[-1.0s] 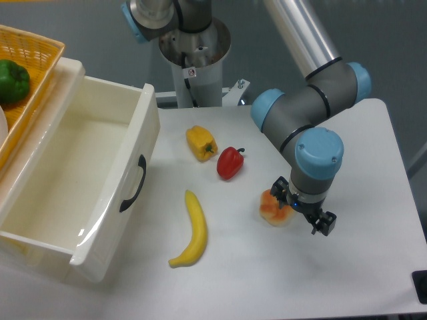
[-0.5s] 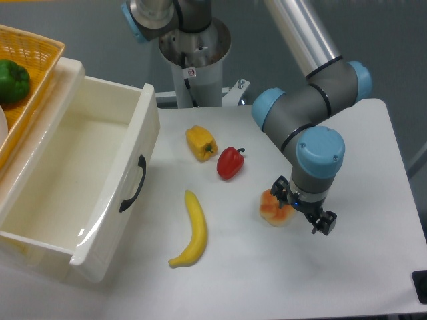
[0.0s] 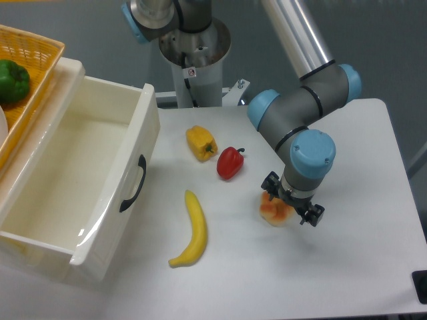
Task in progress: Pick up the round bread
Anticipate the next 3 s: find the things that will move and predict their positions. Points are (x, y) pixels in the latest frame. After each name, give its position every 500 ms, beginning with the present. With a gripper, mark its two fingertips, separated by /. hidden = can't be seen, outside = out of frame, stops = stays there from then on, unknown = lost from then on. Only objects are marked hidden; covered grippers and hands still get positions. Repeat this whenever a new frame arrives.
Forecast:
round orange bread roll: (277, 207) (277, 207) (281, 212) (284, 217) (288, 221) (290, 223) (292, 225)
gripper: (302, 219)/(273, 197) (301, 213)/(272, 193) (294, 213)/(266, 193) (283, 205)/(283, 205) (295, 216)/(295, 216) (302, 217)/(302, 217) (299, 218)/(299, 218)

